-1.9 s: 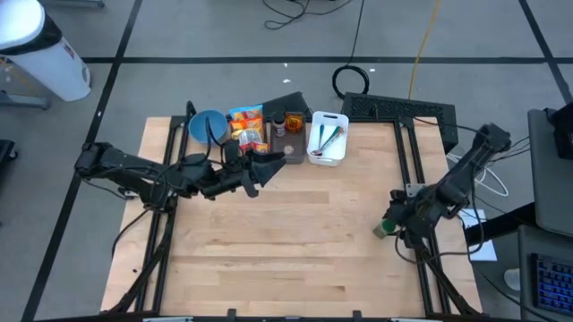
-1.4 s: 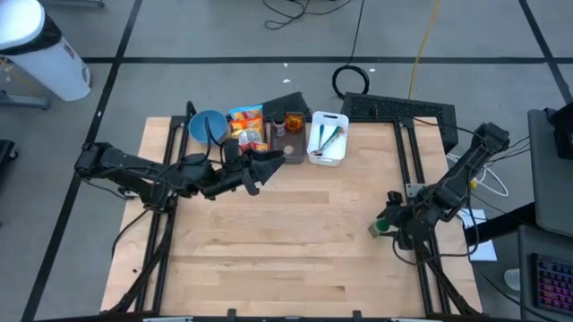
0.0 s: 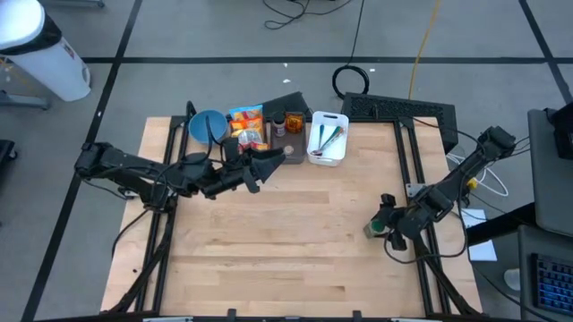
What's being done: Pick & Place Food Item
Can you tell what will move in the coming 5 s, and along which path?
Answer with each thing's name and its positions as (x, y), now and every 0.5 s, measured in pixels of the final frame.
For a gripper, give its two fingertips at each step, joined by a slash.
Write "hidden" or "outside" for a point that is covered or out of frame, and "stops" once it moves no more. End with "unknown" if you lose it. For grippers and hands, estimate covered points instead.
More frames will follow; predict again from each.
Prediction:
green-capped spice bottle: (374, 228) (373, 228) (369, 226) (364, 220) (357, 208) (347, 203) (340, 200) (339, 200) (336, 196) (333, 196) (327, 197)
robot's left gripper: (284, 150)/(286, 156) (284, 150)/(286, 156) (284, 150)/(286, 156) (286, 152)/(288, 157) (287, 149)/(289, 154) (303, 145)/(307, 155) (334, 164)/(338, 174) (337, 174)/(341, 184) (329, 171)/(334, 181) (300, 151)/(306, 162) (300, 154)/(306, 166)
robot's right gripper: (375, 236)/(372, 221) (371, 237)/(368, 223) (365, 234)/(364, 223) (360, 235)/(358, 224) (351, 222)/(349, 211) (343, 217)/(337, 206) (336, 214)/(330, 204) (337, 213)/(331, 204) (333, 208)/(331, 197) (331, 204)/(332, 194) (323, 204)/(325, 194)

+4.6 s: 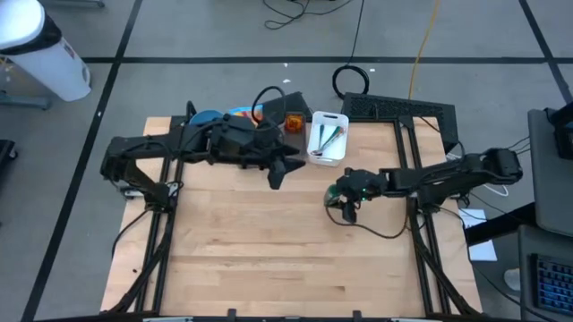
green-capped spice bottle: (333, 196) (326, 197) (326, 199) (324, 206) (321, 209) stops
robot's left gripper: (300, 151)/(306, 162) (300, 155)/(306, 166) (299, 156)/(305, 168) (299, 157)/(305, 168) (299, 157)/(304, 168) (300, 168)/(305, 180) (331, 193)/(332, 207) (332, 189)/(333, 204) (329, 176)/(333, 189) (331, 171)/(335, 183) (326, 162)/(330, 174)
robot's right gripper: (329, 205)/(330, 194) (322, 205)/(324, 195) (322, 207)/(324, 197) (320, 215)/(321, 200) (320, 198)/(322, 182) (341, 169)/(344, 154) (354, 168)/(356, 154) (353, 178)/(353, 164) (348, 203)/(349, 190) (339, 210)/(343, 196) (330, 218)/(334, 205)

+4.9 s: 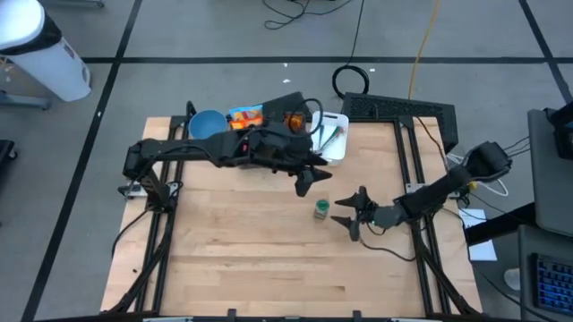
green-capped spice bottle: (321, 209) (320, 209) (317, 209) (314, 210) (310, 214) (310, 212) (312, 210) (325, 200) (322, 198) (321, 196) (320, 193)
robot's left gripper: (328, 164)/(332, 176) (324, 166)/(328, 178) (322, 168)/(327, 180) (322, 169)/(326, 180) (321, 172)/(326, 183) (321, 172)/(326, 183) (318, 175)/(322, 186) (314, 172)/(318, 185) (323, 175)/(326, 187) (325, 183)/(328, 195) (318, 175)/(323, 188)
robot's right gripper: (332, 216)/(336, 203) (323, 220)/(327, 207) (318, 219)/(322, 205) (315, 218)/(318, 204) (309, 222)/(311, 209) (310, 222)/(312, 212) (310, 220)/(311, 209) (323, 213)/(323, 202) (323, 211)/(320, 200) stops

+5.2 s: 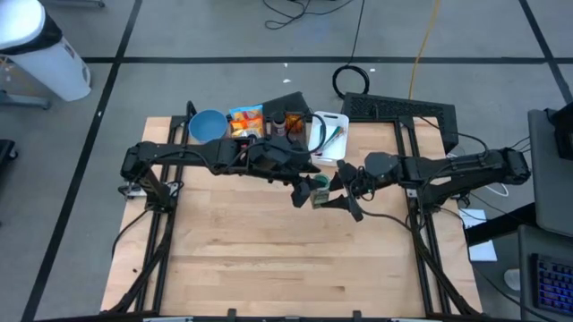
robot's left gripper: (316, 173)/(321, 185) (320, 173)/(325, 185) (327, 166)/(333, 177) (324, 169)/(331, 184) (323, 167)/(333, 186) (322, 163)/(330, 181) (326, 164)/(333, 180) (331, 173)/(336, 187) (331, 170)/(337, 184) (329, 172)/(334, 184) (321, 168)/(325, 179)

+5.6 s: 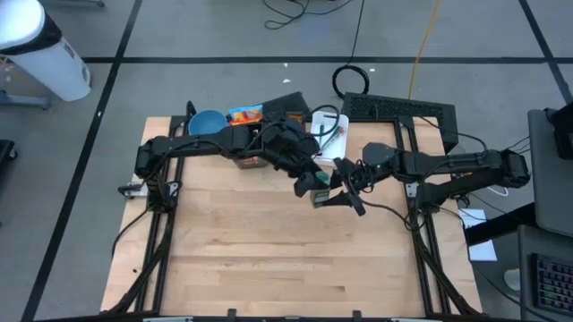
green-capped spice bottle: (321, 189) (321, 188) (321, 186) (309, 171) (295, 143) (291, 129) (291, 128) (290, 129) (293, 134) (295, 139) (297, 142)
robot's left gripper: (324, 172)/(328, 184) (325, 172)/(328, 182) (325, 172)/(328, 182) (320, 163)/(323, 173) (296, 126)/(302, 135) (292, 116)/(301, 122) (290, 117)/(300, 122) (286, 113)/(296, 117) (290, 117)/(300, 121) (293, 124)/(303, 127) (293, 125)/(304, 128)
robot's right gripper: (322, 205)/(318, 194) (322, 203)/(319, 193) (322, 204)/(318, 192) (326, 194)/(321, 176) (337, 172)/(337, 154) (337, 170)/(340, 152) (335, 168)/(338, 150) stops

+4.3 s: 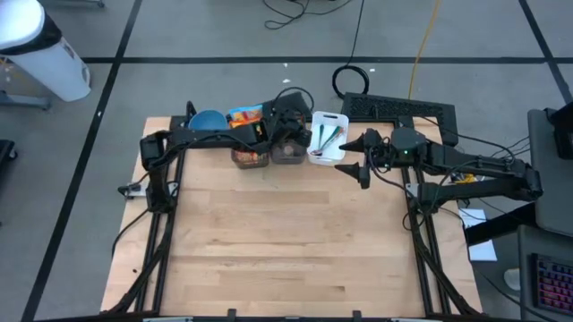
robot's left gripper: (292, 121)/(303, 124) (293, 124)/(304, 127) (295, 128)/(306, 131) (295, 131)/(306, 134) (293, 131)/(306, 134) (297, 134)/(310, 139) (296, 127)/(309, 132) (301, 116)/(309, 120) (284, 111)/(284, 111) (261, 130)/(262, 130) (225, 149)/(225, 149)
robot's right gripper: (335, 166)/(339, 149) (335, 166)/(339, 149) (335, 166)/(339, 149) (335, 167)/(339, 149) (335, 165)/(339, 148) (335, 165)/(339, 148) (335, 165)/(339, 148) (334, 164)/(339, 148) (352, 146)/(352, 144) (383, 144)/(383, 144) (400, 155)/(400, 155)

